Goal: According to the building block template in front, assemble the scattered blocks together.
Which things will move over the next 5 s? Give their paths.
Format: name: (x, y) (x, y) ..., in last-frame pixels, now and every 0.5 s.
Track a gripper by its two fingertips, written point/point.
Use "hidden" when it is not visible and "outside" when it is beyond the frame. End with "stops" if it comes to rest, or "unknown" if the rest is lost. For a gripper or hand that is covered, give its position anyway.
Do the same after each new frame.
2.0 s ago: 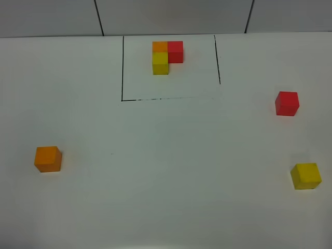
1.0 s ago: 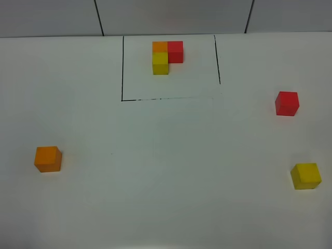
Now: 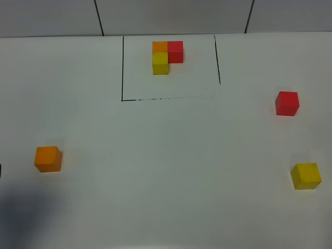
orange cube: (48, 159) (48, 159) (48, 159) (48, 159) (46, 160) (80, 131) (134, 107) (155, 106) (163, 110) (169, 114) (169, 114)
left gripper: outside (29, 152)/(0, 156) (51, 159)/(9, 162) (63, 164)/(20, 166) (58, 165)/(29, 164) (90, 136)/(71, 130) (141, 116)/(129, 106) (159, 118)/(151, 105) (165, 124)/(161, 108) (170, 129)/(168, 111) (167, 106)/(160, 94)

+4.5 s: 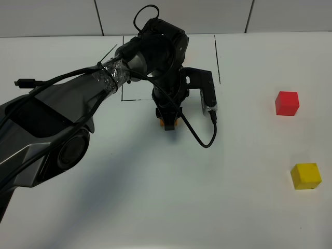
left gripper: (170, 129)/(168, 111) (166, 105)/(160, 93) (163, 82)/(152, 75) (126, 46)/(113, 42) (84, 26)/(71, 22) (68, 21)/(52, 14) (38, 47)/(23, 43) outside outside outside outside

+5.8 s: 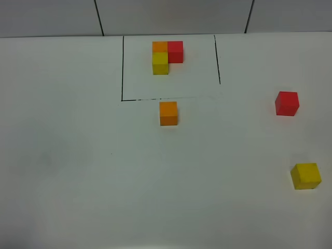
red cube: (287, 104) (287, 104) (287, 104) (287, 104) (287, 104) (287, 104) (287, 104) (287, 104) (287, 104) (287, 104) (274, 106)
right gripper: outside outside outside outside outside outside outside outside (274, 105)/(314, 103) (270, 108)/(308, 106) (261, 113)/(290, 108)

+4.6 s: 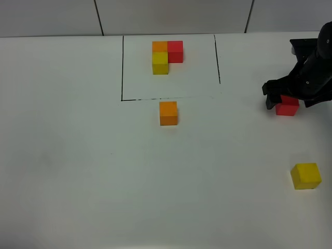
red cube: (287, 104) (271, 107) (256, 109) (238, 111) (219, 111) (200, 112) (188, 113) (184, 114) stops
right gripper: (269, 108)/(307, 106) (259, 114)/(286, 109) (248, 120)/(265, 111) (235, 123)/(244, 111) (219, 124)/(224, 111) (204, 126)/(204, 110) (193, 127)/(192, 111) (190, 128)/(188, 111) (190, 128)/(188, 111) (191, 134)/(193, 106) (230, 136)/(243, 109)

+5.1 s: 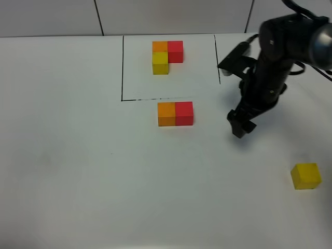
yellow cube: (306, 176) (306, 176) (306, 176) (304, 176) (244, 160) (184, 144) (169, 138) (169, 134) (168, 132) (166, 129) (165, 129)
right gripper: (238, 136)/(253, 110) (292, 170)/(329, 167) (288, 183)/(330, 182) (292, 187)/(315, 189) (232, 171)/(255, 171) (173, 155)/(195, 154) (158, 150)/(180, 149) (159, 145)/(180, 145) (157, 143)/(178, 143) (156, 141)/(176, 141) (155, 141)/(175, 141)

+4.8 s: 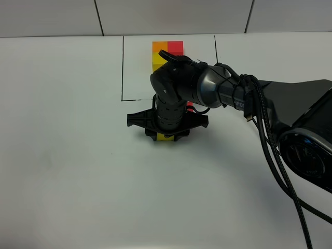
right gripper: (155, 141)/(175, 141) (155, 141)/(175, 141) (155, 141)/(175, 141) (150, 142)/(180, 139) (145, 142)/(184, 137) (169, 137)/(212, 131) (202, 130)/(248, 124) (250, 107)/(296, 103) (302, 75)/(329, 73) (326, 61)/(331, 59) outside

